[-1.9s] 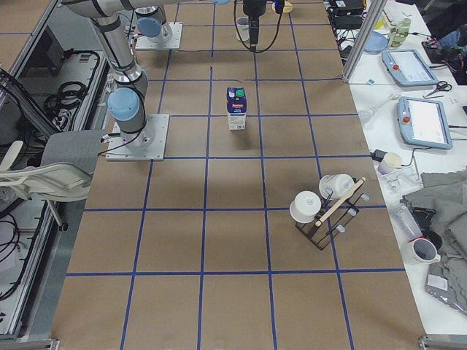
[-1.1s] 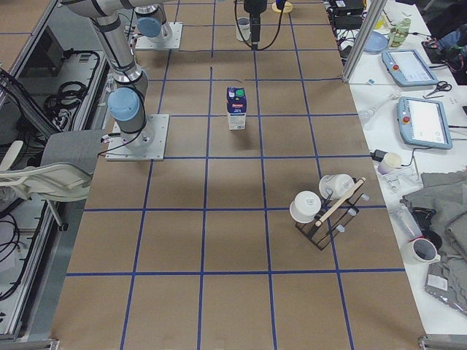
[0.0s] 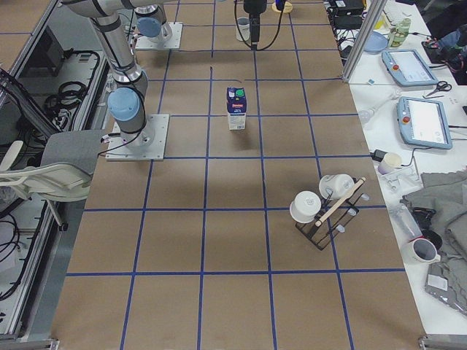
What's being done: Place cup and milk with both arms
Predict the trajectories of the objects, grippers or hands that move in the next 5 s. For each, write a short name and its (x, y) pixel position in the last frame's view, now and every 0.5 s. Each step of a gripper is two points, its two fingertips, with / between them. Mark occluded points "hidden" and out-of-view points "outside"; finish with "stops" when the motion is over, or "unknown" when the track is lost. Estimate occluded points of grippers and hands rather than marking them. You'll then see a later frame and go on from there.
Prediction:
white cup: (243, 29) (243, 29) (243, 29) hidden hidden hidden hidden hidden (269, 46) (272, 60) (272, 70)
robot's left gripper: outside outside outside (247, 1)/(249, 9) (246, 14)/(247, 21) (246, 21)/(247, 24) (248, 22)/(249, 22) (262, 19)/(262, 19) (269, 37)/(270, 37) (272, 53)/(272, 54) (273, 62)/(273, 62)
robot's right gripper: (253, 36)/(254, 50) (254, 38)/(254, 52) (249, 54)/(251, 68) (241, 78)/(243, 93) (240, 82)/(241, 97) (240, 82)/(241, 97) (247, 75)/(248, 90) (252, 57)/(252, 72) (251, 51)/(251, 66) (253, 50)/(251, 64) (255, 49)/(258, 64)

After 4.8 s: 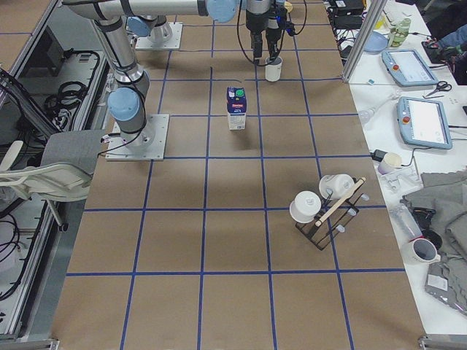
blue and white milk carton: (236, 109) (236, 109) (236, 109) (236, 109) (236, 109) (236, 109) (237, 109) (241, 108) (252, 99) (265, 88) (273, 80)
robot's left gripper: (273, 59)/(273, 60) (271, 62)/(272, 64) (273, 34)/(277, 44) outside/(271, 7) outside outside stops
robot's right gripper: (255, 49)/(255, 64) (255, 49)/(258, 64) (253, 51)/(256, 66) (244, 69)/(246, 83) (239, 83)/(242, 98) (236, 90)/(236, 104) (234, 95)/(235, 103) (238, 94)/(238, 101) (258, 86)/(258, 93) (274, 76)/(274, 82) (271, 64)/(271, 70)

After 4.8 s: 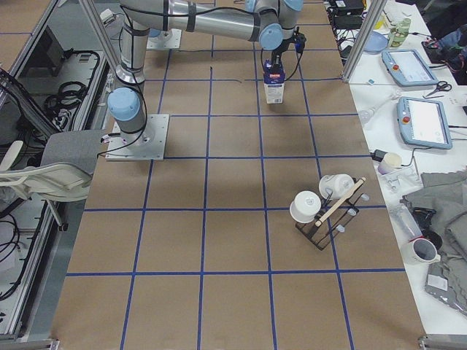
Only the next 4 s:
robot's right gripper: (272, 67)/(272, 73) (272, 63)/(271, 69) (272, 62)/(271, 69) (271, 63)/(271, 70) (271, 63)/(270, 71) (274, 54)/(272, 67) (269, 40)/(267, 54) (254, 35)/(255, 49) (251, 39)/(252, 54)

